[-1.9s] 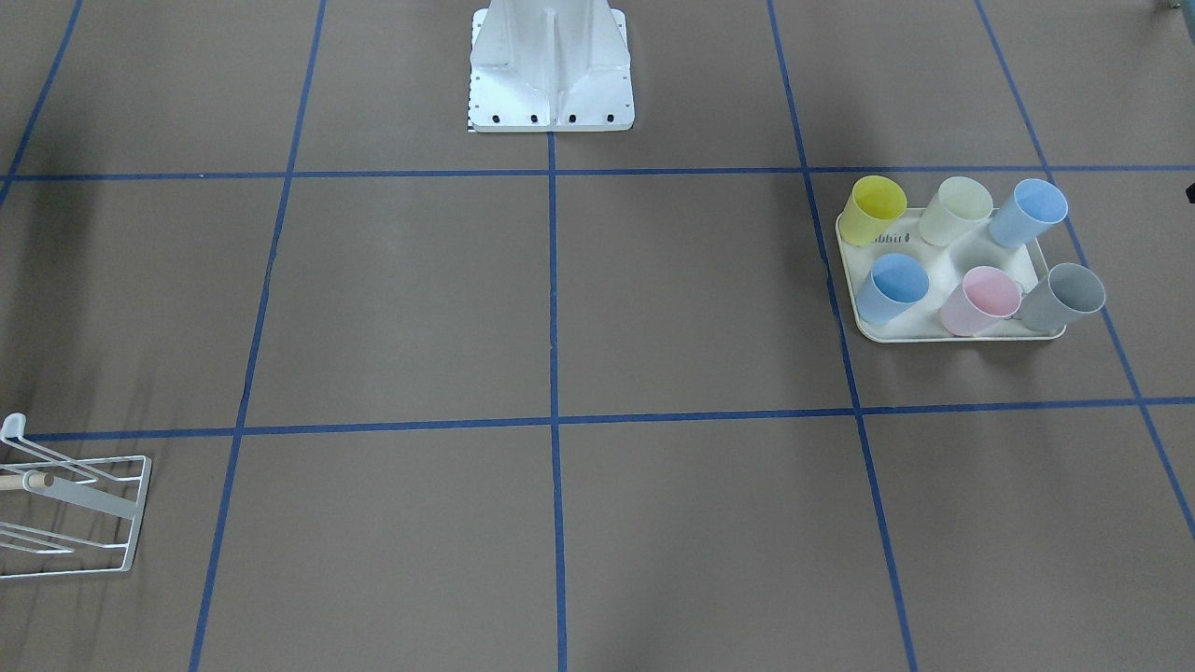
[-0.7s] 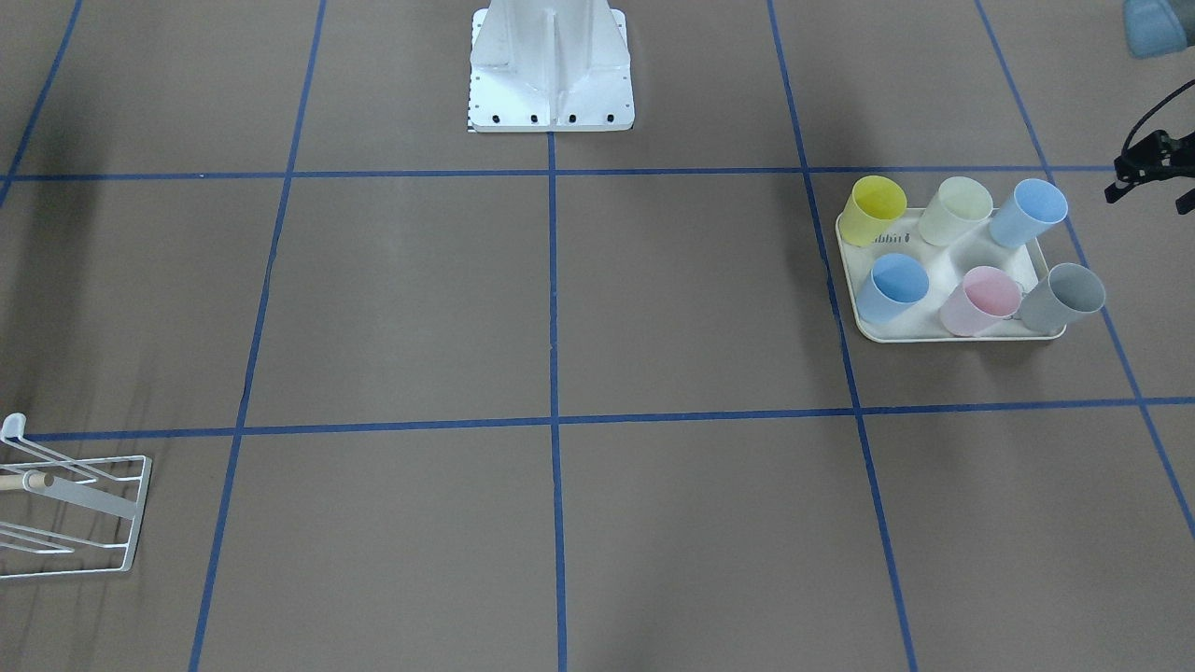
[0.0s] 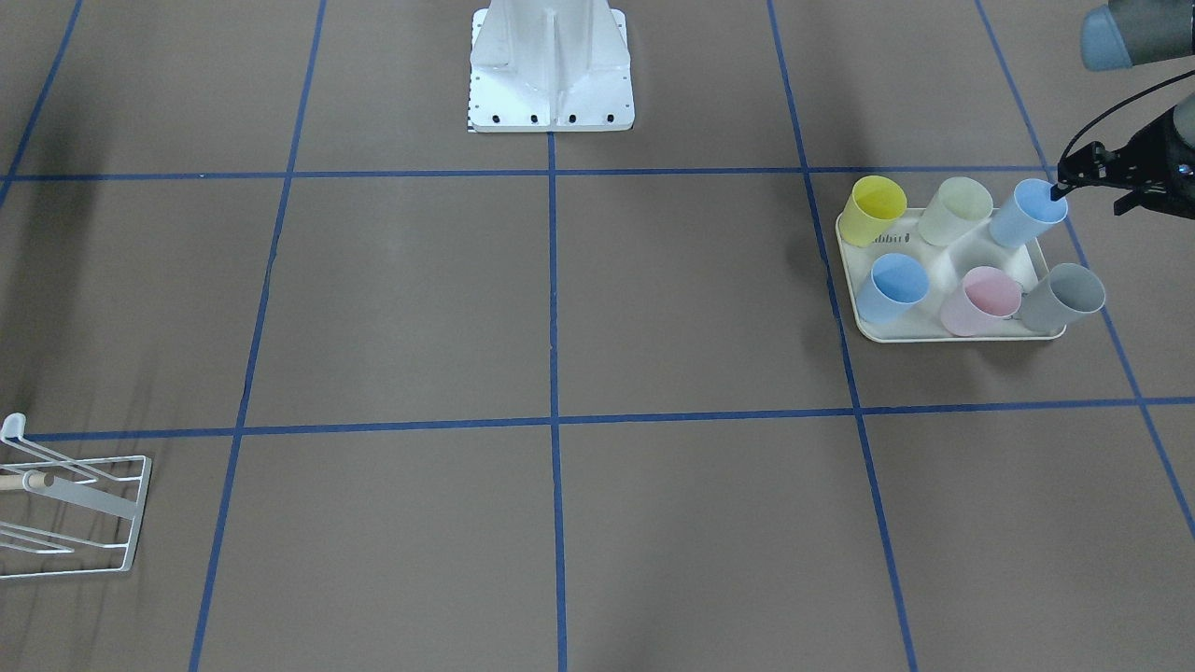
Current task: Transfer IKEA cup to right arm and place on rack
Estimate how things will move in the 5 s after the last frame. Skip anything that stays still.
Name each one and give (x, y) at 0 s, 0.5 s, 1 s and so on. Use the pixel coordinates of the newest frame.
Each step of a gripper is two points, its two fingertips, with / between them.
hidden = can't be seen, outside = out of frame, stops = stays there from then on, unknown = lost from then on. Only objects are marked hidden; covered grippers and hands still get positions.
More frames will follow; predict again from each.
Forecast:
light blue cup: (1027, 213) (1026, 213) (1048, 213) (1114, 214) (977, 210) (840, 205) (707, 204) (589, 213) (534, 207) (549, 184) (565, 161)
robot's left gripper: (1109, 210)/(1051, 197) (1078, 213)/(1034, 202) (1059, 215)/(1058, 215) (1153, 211)/(1151, 211) (1098, 215)/(1097, 216) (919, 208)/(918, 208) (720, 205)/(718, 205) (584, 211)/(583, 211) (546, 216)/(546, 216) (580, 213)/(580, 212) (585, 174)/(585, 174)
robot's right gripper: outside outside outside outside outside (23, 298)/outside (174, 300)/(104, 322) (316, 267)/(255, 293) (392, 218)/(340, 253) (474, 149)/(442, 195) (504, 114)/(485, 165)

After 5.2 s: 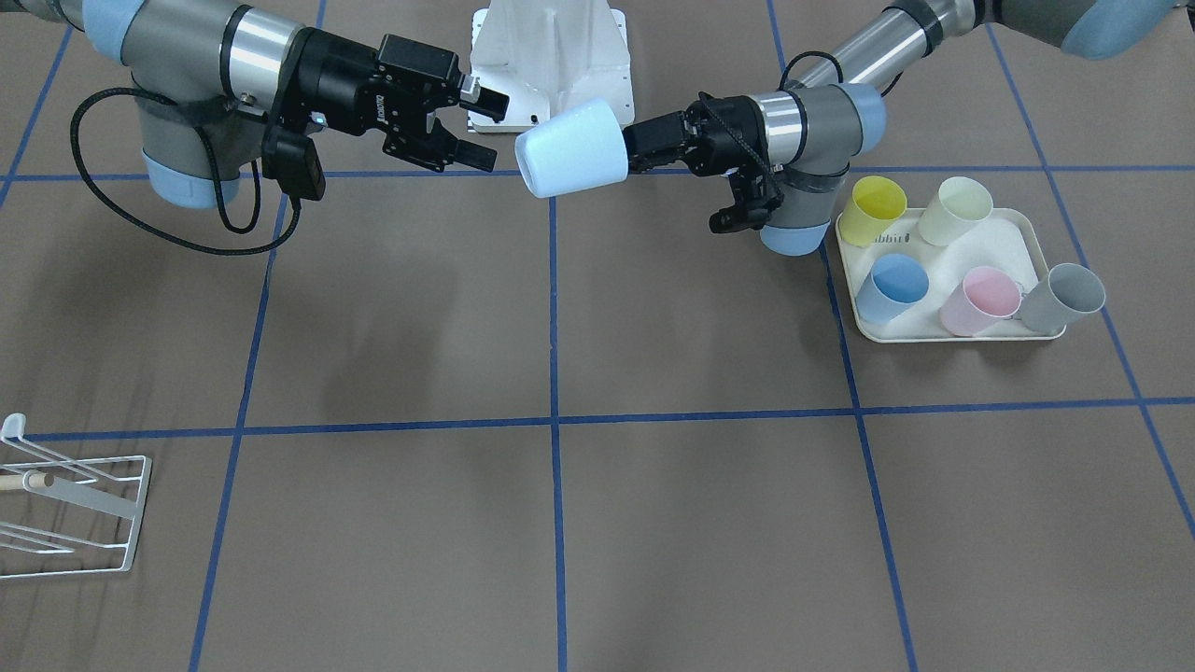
light blue cup: (571, 151) (548, 128) (515, 126) (457, 186) (399, 246) (294, 313) (107, 392) (21, 411) (0, 396) (3, 399) (5, 408)
robot's left gripper: (575, 156)/(575, 155) (544, 125)/(544, 125) (533, 118)/(534, 118) (534, 130)/(545, 116) (572, 168)/(600, 137) (573, 186)/(598, 157) (571, 195)/(592, 169) (572, 199)/(593, 174) stops
robot's right gripper: (507, 116)/(496, 165) (513, 113)/(511, 161) (521, 109)/(519, 154) (522, 110)/(521, 147) (461, 176)/(463, 211) (270, 340)/(256, 367) (88, 415)/(44, 435) outside outside outside outside

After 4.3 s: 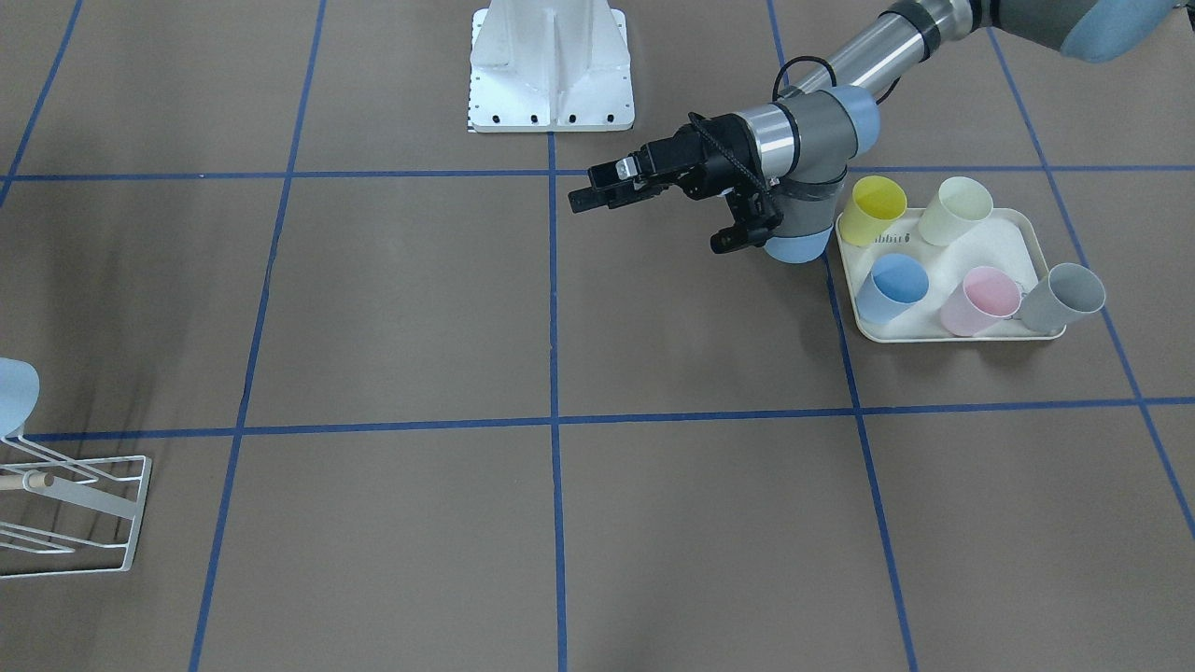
light blue cup: (2, 396) (4, 405) (4, 417) (19, 426) (43, 431) stops
robot's left gripper: (571, 203)/(591, 180) (571, 204)/(591, 181) (571, 203)/(590, 180) (569, 202)/(589, 179) (567, 202)/(586, 179) (580, 229)/(595, 200) (682, 324)/(672, 289) (900, 411)/(860, 383) (1134, 430)/(1063, 406) outside/(1155, 368) outside/(1140, 320)
robot's right gripper: outside outside outside (15, 424)/outside (35, 445)/outside (41, 440)/outside (12, 424)/outside (1, 404)/outside (13, 391)/outside (27, 385)/outside (35, 381)/outside

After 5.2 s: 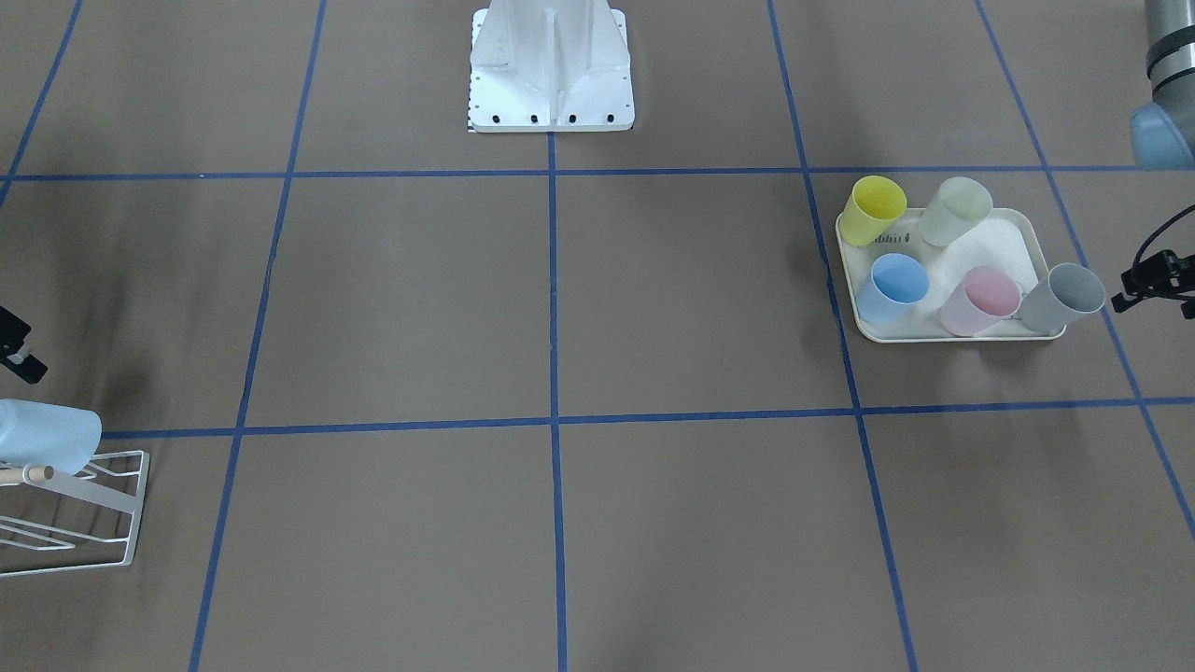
grey cup: (1062, 299) (1070, 290) (1077, 281) (1083, 270) (1086, 244) (1019, 220) (832, 198) (652, 176) (617, 151) (582, 126) (567, 93)
robot's left gripper: (1180, 313)/(1116, 307) (1127, 304)/(1071, 298) (1093, 299)/(1077, 297) (1119, 268)/(1117, 268) (1153, 223)/(1152, 223) (1075, 219)/(1074, 219) (864, 209)/(863, 209) (687, 174)/(686, 174) (607, 167)/(606, 166) (601, 142)/(601, 141) (583, 81)/(583, 80)
robot's right gripper: (37, 379)/outside (39, 377)/outside (38, 378)/outside (38, 379)/outside (58, 380)/outside (119, 373)/(68, 380) (241, 340)/(195, 351) (373, 263)/(332, 287) (439, 189)/(414, 225) (479, 83)/(466, 137) (500, 15)/(491, 82)

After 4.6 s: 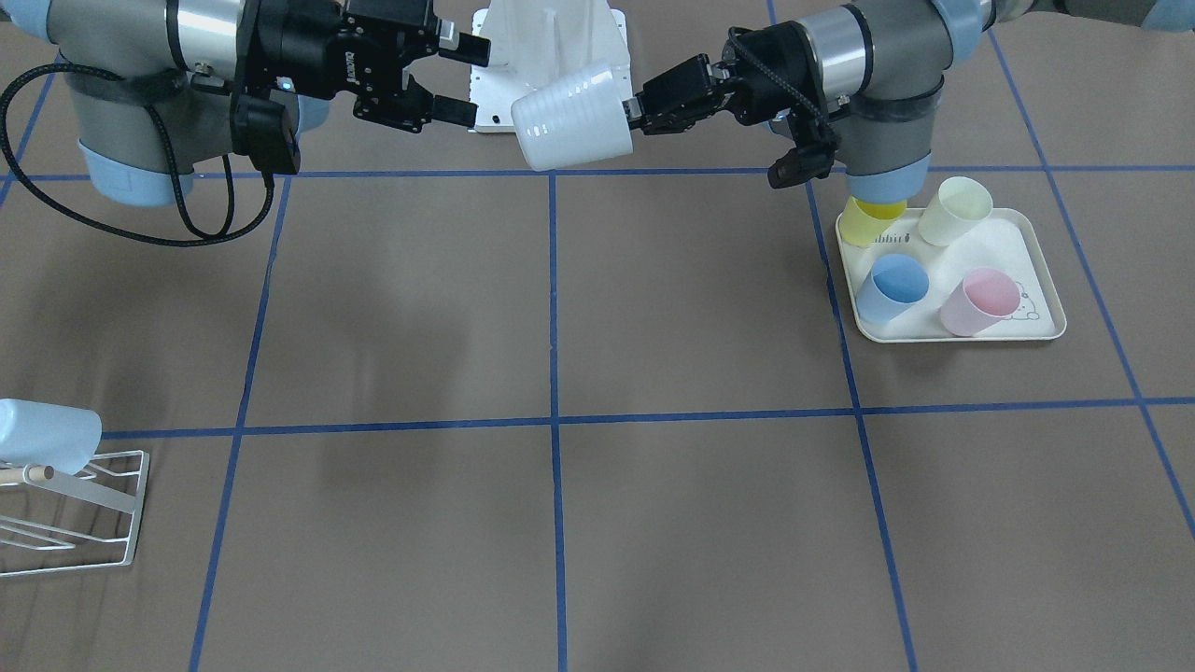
grey cup: (573, 119) (565, 83) (556, 46) (551, 23) (550, 18) (549, 14) (455, 86) (336, 178) (216, 270) hidden hidden
robot's left gripper: (597, 128)/(597, 127) (579, 66)/(579, 65) (567, 36)/(568, 35) (565, 20)/(566, 19) (564, 16)/(564, 15) (566, 18)/(570, 13) (596, 63)/(633, 32) (641, 134)/(677, 98) (636, 180)/(653, 148) (633, 193)/(645, 165) (633, 196)/(643, 169)
robot's right gripper: (489, 60)/(477, 118) (502, 7)/(494, 76) outside/(517, 49) outside/(524, 39) outside/(526, 39) outside/(533, 29) outside/(524, 34) (412, 115)/(416, 157) (209, 251)/(203, 279) (3, 318)/outside outside

